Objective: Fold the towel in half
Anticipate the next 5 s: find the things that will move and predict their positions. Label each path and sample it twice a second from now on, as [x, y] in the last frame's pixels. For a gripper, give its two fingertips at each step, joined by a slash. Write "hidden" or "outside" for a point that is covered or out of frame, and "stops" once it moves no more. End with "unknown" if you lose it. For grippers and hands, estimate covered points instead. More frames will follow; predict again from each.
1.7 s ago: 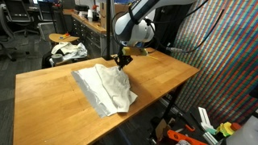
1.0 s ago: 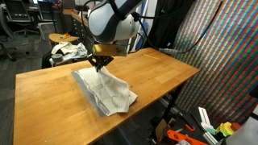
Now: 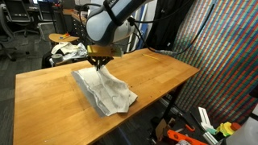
white towel: [107, 89] [107, 89] [105, 88] [105, 89] [103, 90] [102, 90] stops
gripper: [99, 70]/[98, 70] [96, 69]/[95, 69] [86, 69]/[85, 69] [82, 69]/[81, 69] [75, 71]/[74, 71] [71, 74]/[70, 74] [64, 76]/[63, 77] [59, 77]/[58, 77] [67, 71]/[60, 71] [82, 63]/[68, 62] [84, 63]/[69, 62]

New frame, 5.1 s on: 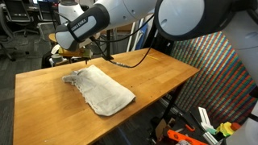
gripper: [86, 63]/[72, 63] [95, 63]/[82, 63] [98, 66]/[85, 66] [95, 67]/[89, 68] [97, 65]/[96, 65] [98, 64]/[97, 64] [99, 65]/[99, 65] [105, 62]/[101, 61] [102, 58]/[91, 56] [98, 66]/[84, 66] [97, 73]/[84, 74]

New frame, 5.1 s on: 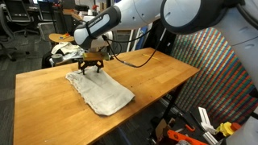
gripper: [98, 73]/[85, 74] [102, 71]/[90, 72] [104, 68]/[92, 69] [109, 64]/[97, 64] [120, 56]/[108, 56] [137, 51]/[125, 51] [142, 47]/[130, 48] [139, 45]/[126, 44] [129, 46]/[114, 44] [119, 58]/[101, 58] [100, 68]/[80, 66]

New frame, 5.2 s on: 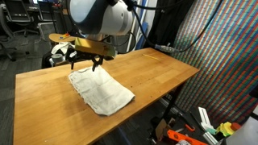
gripper: [92, 70]/[73, 68] [92, 69]/[75, 70] [93, 64]/[77, 66] [99, 67]/[83, 69] [94, 67]/[80, 67] [92, 69]/[79, 67] [98, 69]/[85, 68] [101, 70]/[89, 70] [105, 67]/[93, 67] [107, 66]/[95, 64] [110, 62]/[98, 61]

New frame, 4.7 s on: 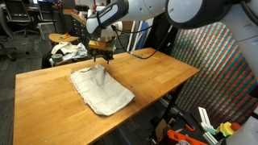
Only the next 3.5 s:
gripper: [108, 64]/[96, 62] [112, 63]/[99, 63] [113, 66]/[99, 68] [113, 70]/[99, 73] [100, 73]/[83, 74] stops

